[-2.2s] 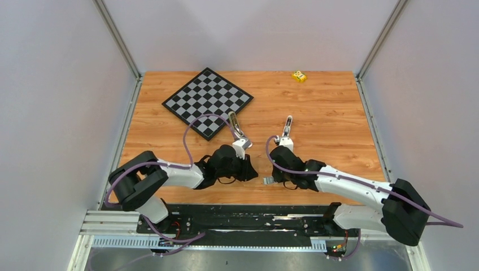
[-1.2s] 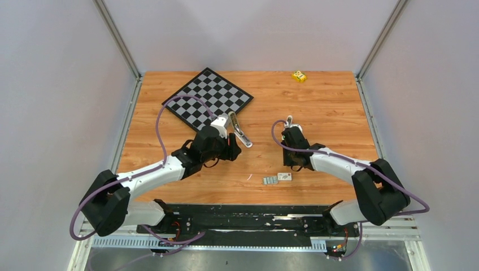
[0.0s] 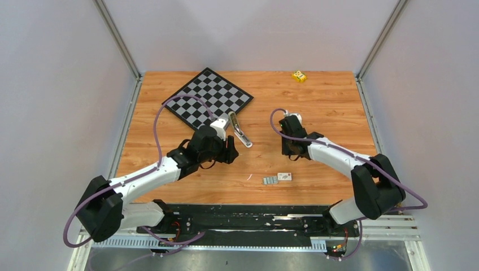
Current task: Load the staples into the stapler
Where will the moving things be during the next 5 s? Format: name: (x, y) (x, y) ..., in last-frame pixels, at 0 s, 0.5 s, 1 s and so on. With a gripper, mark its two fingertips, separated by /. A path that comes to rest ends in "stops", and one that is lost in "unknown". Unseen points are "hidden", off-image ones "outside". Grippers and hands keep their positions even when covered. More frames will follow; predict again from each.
robot's right gripper: (285, 150)/(287, 150) (283, 130)/(285, 130) stops

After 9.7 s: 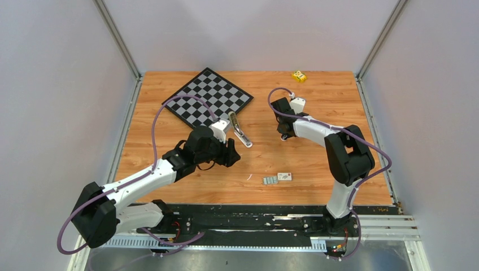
robot's left gripper: (231, 152)/(240, 157) (232, 151)/(241, 156) (251, 140)/(259, 144) (258, 136)/(266, 140) (258, 136)/(266, 140) (258, 137)/(266, 141) (258, 137)/(266, 141) (258, 137)/(266, 141) (258, 137)/(266, 141) (262, 138)/(270, 142) (277, 135)/(286, 140)
robot's right gripper: (286, 130)/(288, 130) (285, 128)/(291, 130) (292, 118)/(301, 120) (288, 124)/(296, 126) (287, 126)/(294, 127) (287, 126)/(294, 127) (288, 126)/(295, 127) (288, 127)/(296, 129) (289, 129)/(296, 130) (289, 130)/(296, 131) (290, 110)/(298, 112)

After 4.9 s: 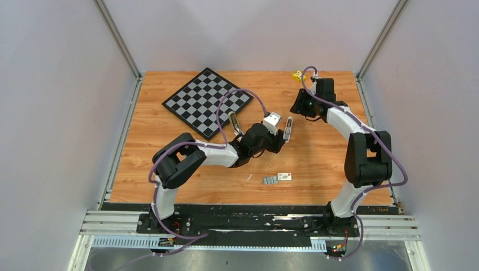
robot's left gripper: (276, 135)/(285, 140) (281, 136)/(290, 141) (284, 137)/(289, 140) (284, 137)/(288, 140) (277, 139)/(284, 143) (279, 128)/(286, 131) (283, 134)/(289, 137) (277, 135)/(283, 138) (258, 143)/(264, 145) (255, 172)/(257, 173) (258, 176)/(259, 176)
robot's right gripper: (291, 110)/(299, 112) (286, 113)/(294, 115) (284, 116)/(289, 118) (286, 123)/(290, 124) (288, 127)/(294, 129) (291, 132)/(294, 134) (290, 132)/(293, 133) (291, 131)/(295, 132) (276, 142)/(282, 143) (268, 177)/(273, 176) (268, 180)/(272, 179)

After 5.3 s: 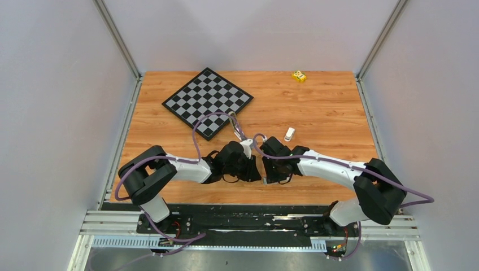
robot's left gripper: (259, 177)/(261, 178) (260, 177)/(262, 178) (260, 177)/(262, 178) (259, 177)/(261, 178) (252, 167)/(255, 168) (229, 147)/(234, 147) (221, 148)/(226, 147) (220, 149)/(225, 148) (218, 148)/(223, 147) (219, 144)/(224, 143) (220, 141)/(225, 140)
robot's right gripper: (268, 182)/(272, 181) (268, 180)/(272, 179) (267, 180)/(271, 180) (267, 181)/(270, 180) (267, 180)/(269, 180) (265, 173)/(267, 172) (263, 161)/(265, 161) (261, 160)/(264, 159) (260, 158)/(262, 157) (251, 135)/(253, 134) (245, 133)/(246, 132)

